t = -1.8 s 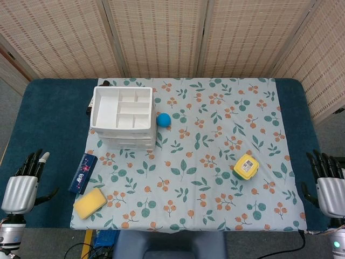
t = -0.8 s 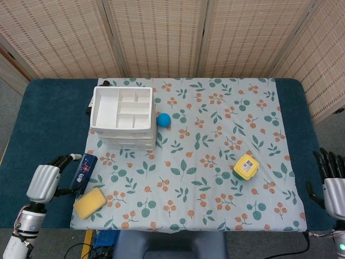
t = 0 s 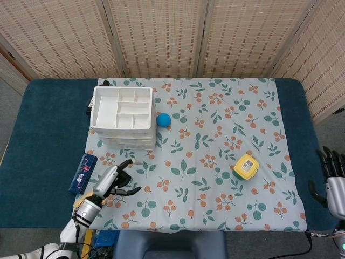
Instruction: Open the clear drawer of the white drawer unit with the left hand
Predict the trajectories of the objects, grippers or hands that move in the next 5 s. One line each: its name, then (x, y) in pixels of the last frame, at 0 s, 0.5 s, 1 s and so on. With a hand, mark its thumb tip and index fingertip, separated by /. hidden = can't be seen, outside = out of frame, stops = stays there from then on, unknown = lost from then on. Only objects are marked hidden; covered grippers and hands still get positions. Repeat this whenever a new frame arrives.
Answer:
left robot hand: (141, 188)/(141, 163) (148, 178)/(142, 153) (148, 167)/(140, 145) (142, 158)/(134, 140) (137, 152)/(130, 137) (134, 146)/(128, 135) (133, 144)/(128, 134) (134, 143)/(128, 135) (133, 144)/(128, 136) (132, 148)/(129, 140) (132, 155)/(126, 144)
right robot hand: (310, 181)/(318, 150) (309, 181)/(316, 150) (308, 182)/(315, 151) (305, 183)/(311, 153) stops

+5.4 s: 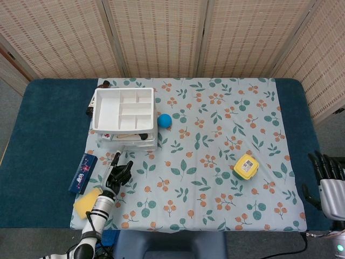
clear plastic drawer: (126, 133) (126, 133) (126, 133) (126, 133) (126, 133) (126, 136) (125, 139) (125, 145) (125, 150) stops
blue-backed mahjong tile: (107, 135) (107, 135) (107, 135) (107, 135) (107, 135) (107, 137) (106, 140) (105, 145) (105, 150) stops
small wooden-handled hammer: (134, 136) (133, 136) (134, 136) (134, 136) (134, 136) (132, 139) (132, 143) (130, 151) (131, 158) stops
left robot hand: (132, 161)/(123, 147) (126, 172)/(121, 154) (120, 172)/(112, 148) (125, 165)/(122, 139) (127, 165)/(122, 139) (127, 165)/(124, 142) (125, 168)/(123, 146) (123, 172)/(122, 152) (123, 177)/(123, 157) (121, 178)/(123, 157) (117, 161)/(122, 142)
right robot hand: (303, 184)/(309, 154) (308, 183)/(314, 152) (309, 183)/(316, 152) (312, 185)/(320, 154) (315, 186)/(323, 155) (316, 186)/(324, 155) (315, 186)/(323, 155) (315, 186)/(324, 156) (316, 187)/(325, 156) (317, 185)/(326, 154) (325, 179)/(335, 146)

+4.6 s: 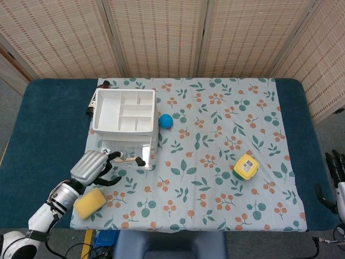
left robot hand: (121, 178)/(123, 155) (116, 156)/(122, 138) (116, 159)/(127, 144) (101, 170)/(114, 153) (94, 175)/(107, 157) (93, 176)/(106, 158) (93, 175)/(105, 158) (94, 172)/(107, 154) (94, 173)/(106, 156) (98, 171)/(111, 154) (98, 170)/(110, 153)
right robot hand: (318, 184)/(327, 153) (327, 178)/(337, 145) (325, 180)/(335, 147) (322, 181)/(331, 148) (321, 181)/(330, 148) (322, 181)/(331, 149) (323, 182)/(332, 149) (324, 182)/(334, 150) (325, 182)/(335, 149) (326, 182)/(337, 151) (327, 183)/(338, 151)

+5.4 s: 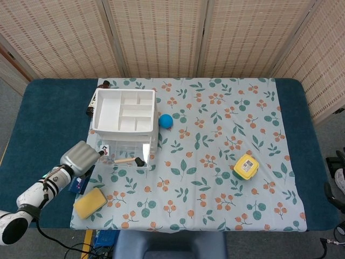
blue-backed mahjong tile: (105, 150) (106, 152) (107, 154) (107, 154) (107, 154) (108, 153) (110, 149) stops
left robot hand: (91, 172)/(103, 153) (96, 172)/(109, 155) (98, 172)/(111, 154) (95, 172)/(107, 154) (93, 174)/(105, 156) (96, 173)/(108, 156) (101, 171)/(114, 153) (107, 165)/(120, 147) (115, 155)/(126, 141) (116, 154)/(128, 142) (112, 155)/(124, 141)
right robot hand: (326, 183)/(337, 151) (328, 183)/(339, 152) (330, 184)/(341, 153) (330, 184)/(341, 153) (330, 185)/(341, 153) (331, 185)/(342, 154) (332, 185)/(344, 154) (333, 185)/(344, 154) stops

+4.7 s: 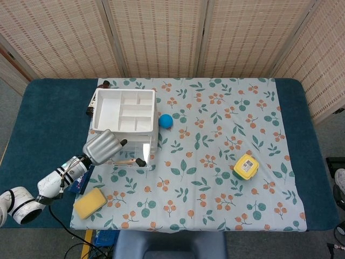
blue-backed mahjong tile: (111, 148) (111, 148) (111, 148) (111, 148) (111, 149) (111, 149) (108, 148) (90, 154) (98, 178) (124, 187) (123, 175)
left robot hand: (114, 154)/(126, 142) (110, 156)/(123, 141) (109, 157)/(122, 141) (109, 157)/(122, 142) (111, 157)/(123, 141) (112, 156)/(124, 141) (111, 156)/(121, 140) (95, 162)/(106, 144) (104, 185)/(115, 169) (128, 193)/(139, 187) (126, 184)/(137, 176)

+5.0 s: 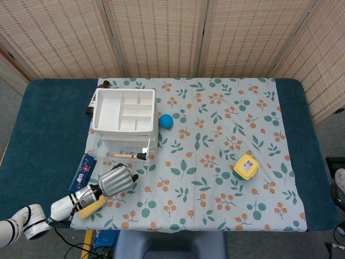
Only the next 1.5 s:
left robot hand: (126, 184)/(137, 176) (116, 184)/(128, 173) (89, 182)/(96, 162) (67, 167)/(65, 144)
right robot hand: (332, 184)/(344, 153) (332, 183)/(344, 152) (329, 184)/(340, 153) (314, 188)/(319, 156)

